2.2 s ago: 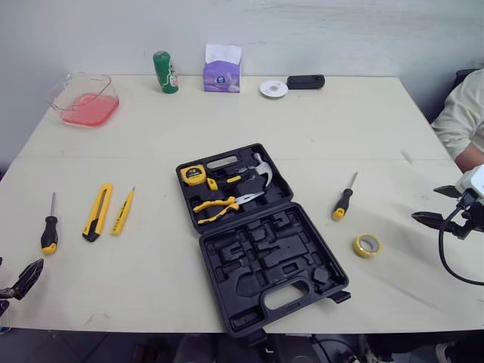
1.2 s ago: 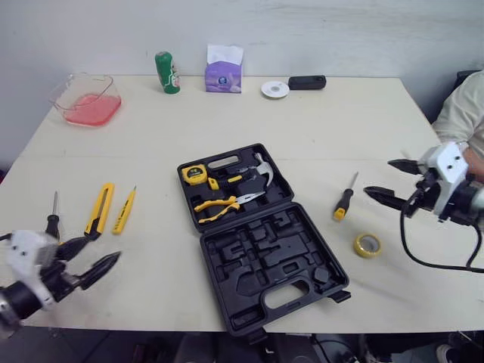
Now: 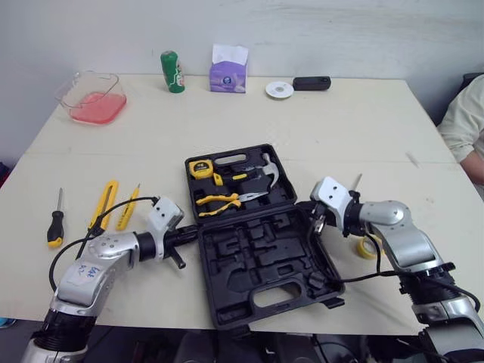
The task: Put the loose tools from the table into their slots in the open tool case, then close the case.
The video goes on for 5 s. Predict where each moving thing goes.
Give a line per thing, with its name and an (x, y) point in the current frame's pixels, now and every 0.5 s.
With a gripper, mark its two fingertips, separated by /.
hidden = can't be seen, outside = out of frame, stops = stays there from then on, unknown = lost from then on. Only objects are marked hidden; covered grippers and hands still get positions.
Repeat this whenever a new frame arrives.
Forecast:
black plastic tool case: (257, 237) (251, 237) (245, 237) stops
black and yellow screwdriver: (56, 224) (54, 225) (53, 226) (53, 227) (55, 227) (55, 227) (52, 227) (50, 227) (110, 217) (185, 204) (222, 218)
left gripper: (201, 228)/(202, 232) (194, 224)/(196, 228) (188, 220)/(190, 224) (144, 231)/(153, 234) (43, 262)/(72, 265) (12, 266)/(46, 267) (28, 250)/(56, 249) (44, 234)/(67, 231) (103, 217)/(118, 222) (174, 200)/(180, 215) (211, 211)/(213, 226)
right gripper: (295, 204)/(294, 208) (303, 207)/(302, 211) (311, 210)/(309, 213) (345, 209)/(338, 216) (418, 203)/(397, 221) (405, 193)/(385, 220) (335, 180)/(326, 217) (264, 167)/(266, 214) (267, 174)/(266, 220) (288, 187)/(281, 229) (308, 213)/(297, 251)

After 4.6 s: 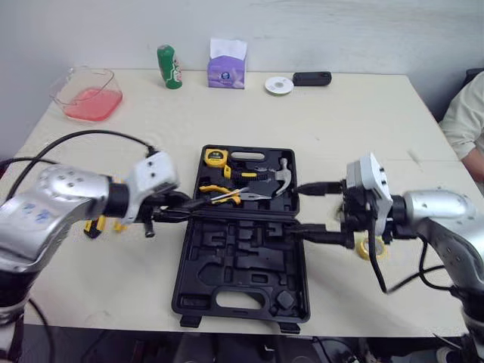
black and yellow screwdriver: (200, 202) (228, 222) (228, 223) (227, 225) (226, 226) (226, 228) (223, 229) (227, 229) (227, 229) stops
yellow utility knife: (100, 209) (103, 208) (104, 207) (105, 208) (107, 211) (109, 214) (105, 215) (107, 211) (106, 211) stops
left gripper: (188, 197)/(193, 214) (217, 215)/(219, 228) (219, 211)/(220, 232) (223, 213)/(223, 233) (231, 221)/(232, 229) (231, 225)/(232, 229) (137, 224)/(153, 234) (45, 231)/(75, 241) (97, 198)/(122, 215) (214, 161)/(221, 202) (252, 149)/(257, 195)
right gripper: (293, 189)/(284, 231) (312, 219)/(300, 256) (316, 220)/(303, 257) (316, 220)/(303, 257) (313, 218)/(300, 255) (315, 217)/(302, 253) (402, 223)/(378, 250) (473, 224)/(442, 246) (421, 206)/(389, 222) (365, 196)/(335, 203) (351, 200)/(331, 204)

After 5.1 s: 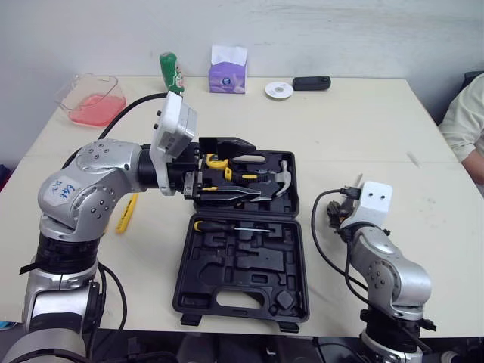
black and yellow screwdriver: (348, 203) (339, 188) (276, 223) (271, 233) (265, 243) stops
left gripper: (256, 147)/(262, 194) (240, 167)/(244, 210) (207, 208)/(206, 249) (211, 211)/(209, 253) (216, 215)/(213, 258) (217, 216)/(214, 258) (218, 217)/(215, 259) (203, 215)/(207, 251) (107, 230)/(124, 247) (27, 241)/(56, 248) (47, 222)/(77, 228)
right gripper: (350, 202)/(332, 206) (345, 192)/(334, 199) (281, 222)/(282, 237) (277, 229)/(276, 243) (273, 237)/(271, 250) (264, 238)/(263, 247) (256, 239)/(255, 244) (283, 215)/(276, 235) (390, 208)/(372, 233) (461, 208)/(433, 230) (421, 189)/(398, 217)

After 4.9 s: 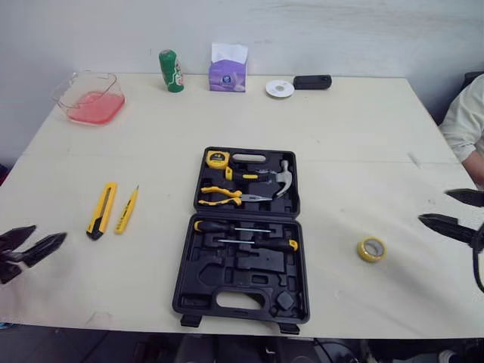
yellow voltage tester pen: (127, 210) (129, 209) (129, 209) (132, 208) (169, 224) (205, 239) (223, 247) (227, 249) stops
left gripper: (36, 226)/(67, 233) (88, 204)/(120, 210) (114, 210)/(144, 212) (124, 209)/(147, 210) (160, 222)/(175, 228) (196, 234)/(202, 246) (216, 240)/(218, 255) (224, 239)/(226, 257) (230, 227)/(229, 256) (234, 233)/(232, 249) (228, 245)/(227, 249)
right gripper: (445, 192)/(418, 217) (327, 178)/(318, 219) (285, 181)/(284, 229) (271, 185)/(269, 234) (281, 207)/(281, 256) (292, 229)/(293, 277) (297, 239)/(297, 285) (298, 240)/(296, 286) (299, 239)/(294, 284) (298, 232)/(293, 277) (299, 229)/(294, 272)

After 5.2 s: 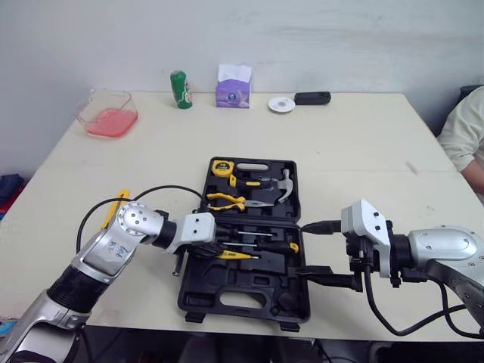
yellow utility knife: (113, 216) (112, 209) (111, 210) (111, 211) (108, 210) (108, 209) (148, 227) (213, 256) (252, 277) (247, 275) (247, 275)
left gripper: (224, 247)/(223, 252) (175, 206)/(187, 226) (125, 213)/(147, 225) (75, 220)/(107, 223) (84, 218)/(116, 220) (97, 217)/(121, 218) (137, 230)/(151, 236) (198, 252)/(207, 266) (233, 269)/(238, 287) (249, 258)/(244, 293) (261, 260)/(258, 277)
right gripper: (299, 229)/(295, 272) (346, 210)/(331, 243) (367, 201)/(350, 230) (389, 192)/(370, 218) (318, 190)/(308, 228) (274, 189)/(270, 234) (283, 205)/(279, 250) (303, 234)/(298, 279) (316, 252)/(310, 297) stops

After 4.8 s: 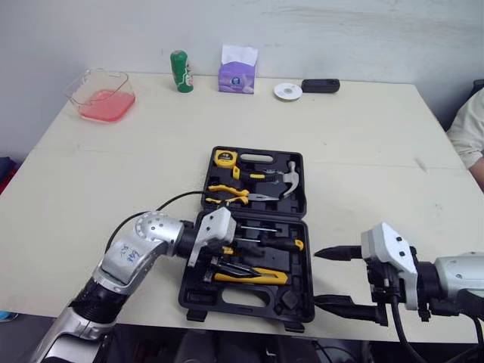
yellow tape roll: hidden hidden (378, 255) (378, 255) (378, 255) (378, 255) (378, 255) (380, 254) (380, 254) (333, 256) (297, 296)
left gripper: (265, 253)/(262, 275) (256, 270)/(254, 280) (247, 264)/(243, 277) (163, 226)/(173, 244) (148, 205)/(161, 230) (214, 201)/(213, 241) (280, 197)/(265, 252) (283, 199)/(268, 254) (284, 200)/(269, 254) (262, 225)/(247, 275) (255, 255)/(237, 303)
right gripper: (314, 254)/(310, 300) (312, 250)/(307, 295) (322, 242)/(314, 282) (422, 248)/(400, 277) (460, 252)/(439, 277) (421, 248)/(413, 275) (382, 244)/(386, 273) (380, 250)/(385, 279) (376, 253)/(376, 273) (334, 261)/(331, 272) (300, 300)/(296, 313)

